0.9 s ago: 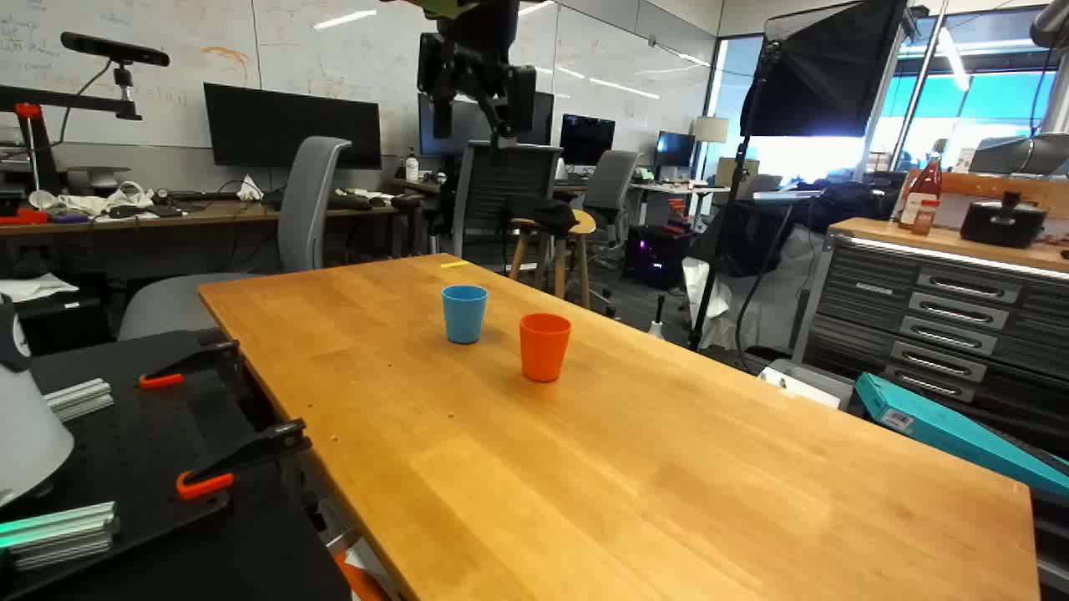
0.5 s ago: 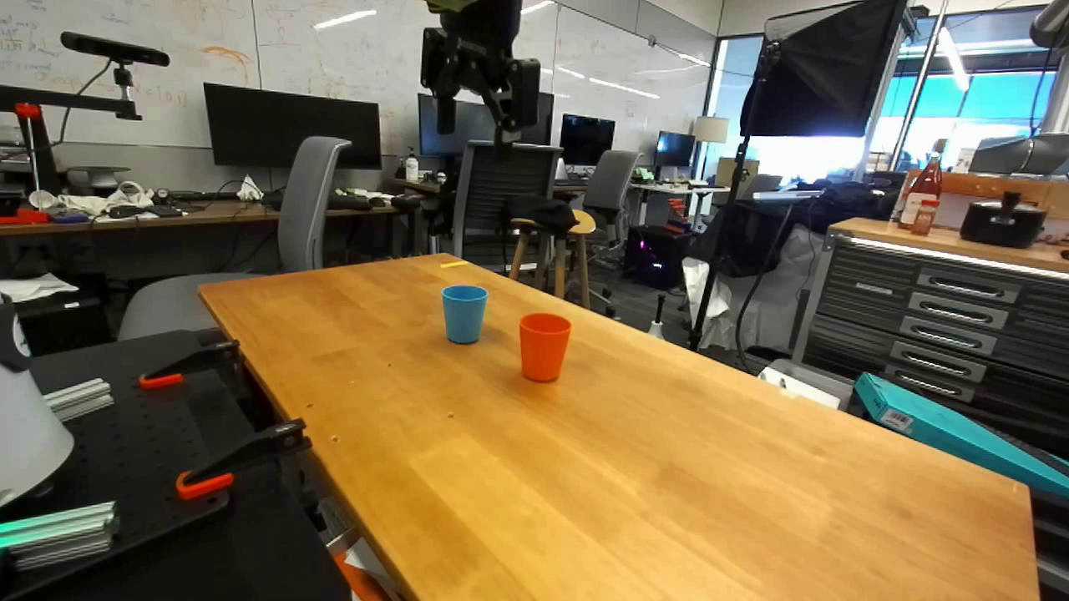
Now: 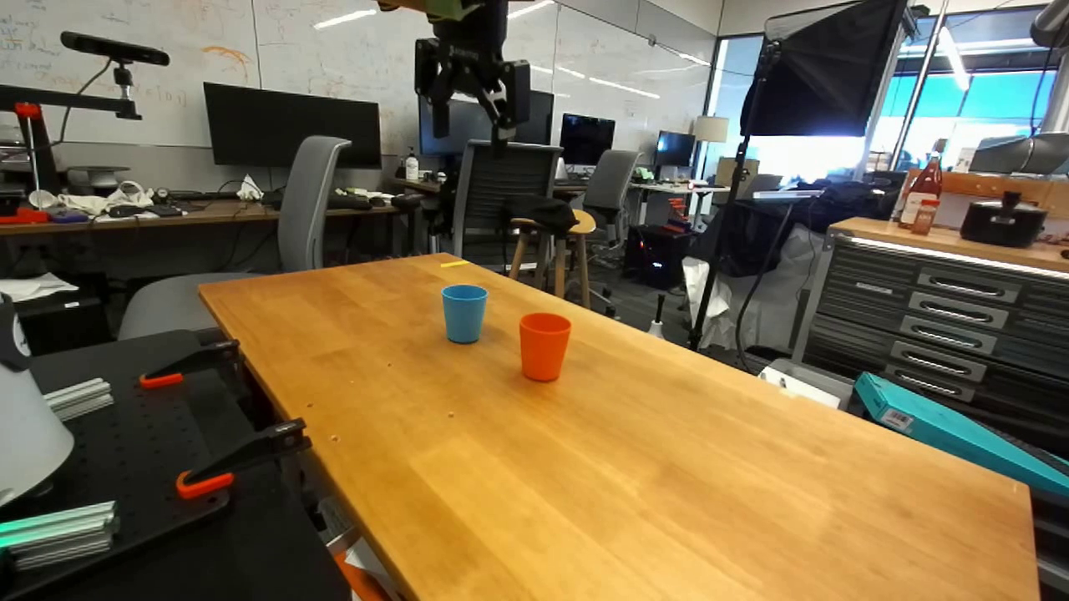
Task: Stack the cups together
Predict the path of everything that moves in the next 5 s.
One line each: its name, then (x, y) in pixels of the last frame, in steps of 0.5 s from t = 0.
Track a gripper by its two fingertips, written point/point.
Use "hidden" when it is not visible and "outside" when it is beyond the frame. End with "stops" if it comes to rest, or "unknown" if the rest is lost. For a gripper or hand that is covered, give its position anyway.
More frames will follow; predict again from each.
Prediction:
blue plastic cup: (464, 314) (464, 314) (464, 314) (464, 314) (464, 314) (467, 315) (477, 317) (486, 319) (527, 295) (564, 277) (580, 265)
gripper: (497, 161)/(444, 141) (476, 196)/(424, 182) (471, 248)/(423, 235) (474, 275)/(430, 263) (475, 293)/(433, 279) (477, 307)/(438, 295) (469, 314)/(455, 309) (467, 313)/(463, 311) (511, 286)/(507, 286) (543, 265)/(539, 264) (573, 253)/(569, 253)

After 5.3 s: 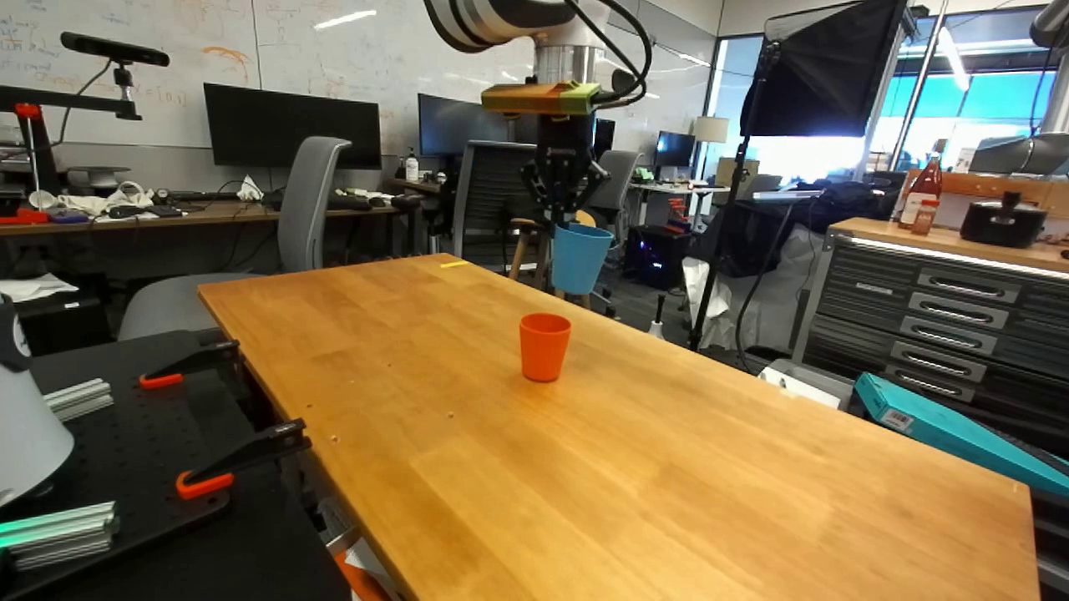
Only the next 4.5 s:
blue plastic cup: (580, 259) (562, 271) (545, 282) (548, 286) (553, 288) (557, 294) (551, 317) (545, 336) stops
gripper: (563, 241)/(559, 240) (543, 248)/(539, 247) (526, 266)/(523, 265) (525, 270)/(522, 269) (535, 267)/(531, 266) (540, 279)/(537, 278) (546, 286)/(528, 281) (564, 269)/(518, 259) (574, 234)/(523, 225) (582, 208)/(531, 199)

